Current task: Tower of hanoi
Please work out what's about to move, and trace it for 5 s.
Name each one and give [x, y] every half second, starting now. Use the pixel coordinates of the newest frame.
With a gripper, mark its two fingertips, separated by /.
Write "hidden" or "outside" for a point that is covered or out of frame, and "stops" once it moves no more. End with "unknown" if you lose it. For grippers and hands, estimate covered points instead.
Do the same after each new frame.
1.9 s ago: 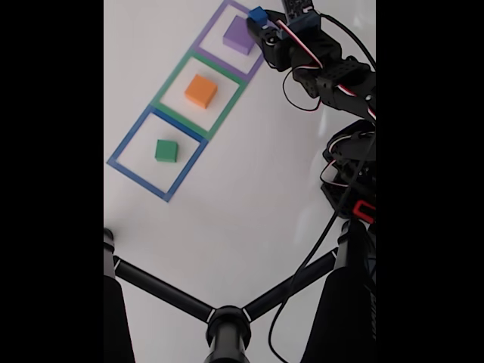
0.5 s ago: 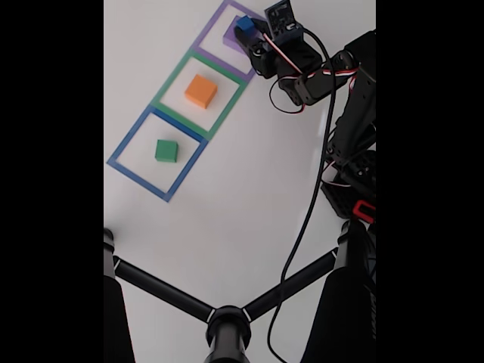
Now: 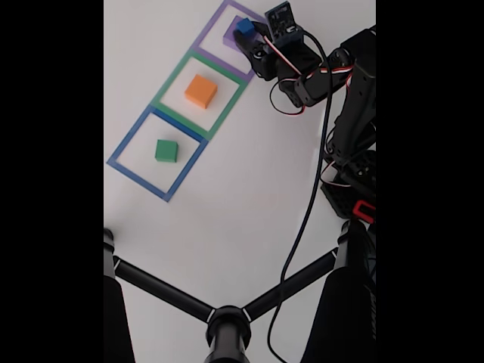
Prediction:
black robot gripper: [235, 32]/[252, 22] [229, 31]/[250, 18] [230, 24]/[252, 11] [244, 44]/[254, 32] [243, 92]/[250, 74] [215, 122]/[224, 92] [187, 152]/[198, 111] [178, 159]/[188, 113] [168, 165]/[177, 120] [164, 170]/[172, 126] [163, 173]/[170, 130]

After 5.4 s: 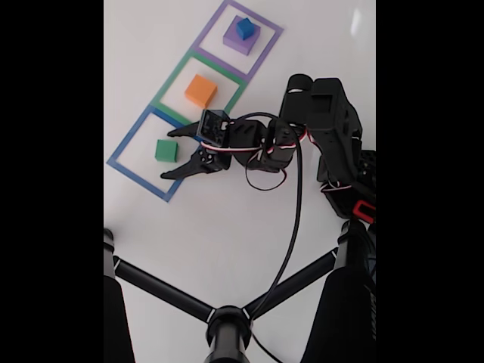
green cube: [166, 150] [166, 150] [166, 150] [166, 148] [183, 125] [200, 102] [216, 79] [218, 68] [215, 60] [200, 71] [198, 76]
black robot gripper: [161, 176]/[168, 134] [157, 172]/[163, 137] [158, 163]/[163, 137] [159, 160]/[164, 137] [174, 139]/[183, 112] [190, 117]/[201, 87] [206, 96]/[219, 62] [206, 81]/[222, 53] [203, 71]/[221, 48] [188, 81]/[205, 60] [186, 85]/[202, 65]

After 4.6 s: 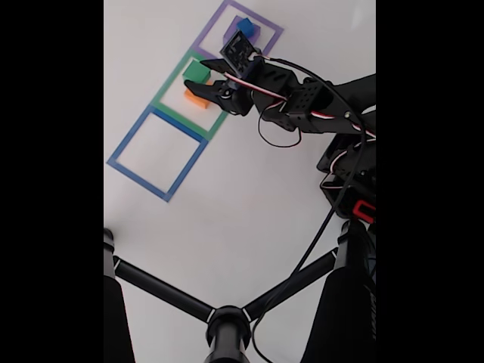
green cube: [197, 73] [198, 77] [199, 80] [199, 85] stops
black robot gripper: [185, 82]/[201, 62] [186, 85]/[202, 65] [188, 88]/[203, 69] [188, 94]/[202, 74] [188, 95]/[203, 75] [184, 87]/[198, 68] [177, 74]/[191, 54] [231, 64]/[240, 51] [284, 34]/[292, 23] [272, 30]/[288, 18] [248, 33]/[275, 17]

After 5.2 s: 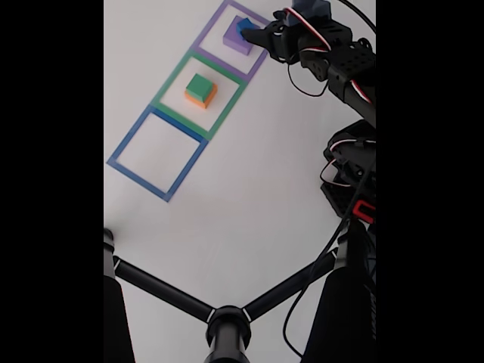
small blue cube: [245, 29] [245, 29] [245, 29] [246, 28] [248, 27] [246, 27] [244, 28] [253, 48] [244, 64] [225, 68] [211, 73]
black robot gripper: [242, 32]/[273, 14] [226, 30]/[258, 12] [228, 39]/[258, 21] [232, 35]/[257, 21] [237, 32]/[256, 22] [238, 33]/[255, 21] [237, 36]/[254, 21] [246, 59]/[262, 37] [237, 74]/[252, 50] [218, 78]/[232, 56] [205, 82]/[217, 63]

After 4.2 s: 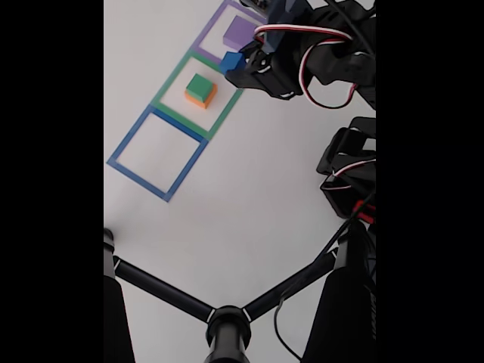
small blue cube: [233, 65] [219, 70] [205, 75] [195, 79] [196, 79] [197, 79] stops
black robot gripper: [226, 75]/[241, 51] [213, 79]/[226, 58] [199, 84]/[212, 65] [189, 88]/[200, 71] [190, 87]/[201, 71] [191, 87]/[202, 71] [192, 88]/[203, 72] [194, 88]/[205, 73] [192, 90]/[205, 72] [187, 95]/[204, 69] [210, 82]/[227, 56]

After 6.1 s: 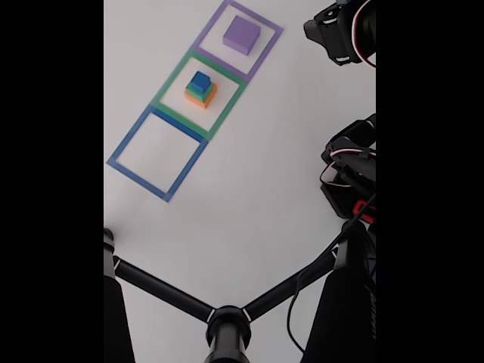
black robot gripper: [305, 26]/[315, 17] [284, 30]/[306, 15] [263, 34]/[297, 14] [243, 37]/[289, 13] [235, 41]/[279, 16] [227, 46]/[270, 19] [222, 47]/[263, 20] [221, 45]/[261, 19] [221, 42]/[259, 19] [225, 39]/[258, 20] [227, 37]/[256, 20]

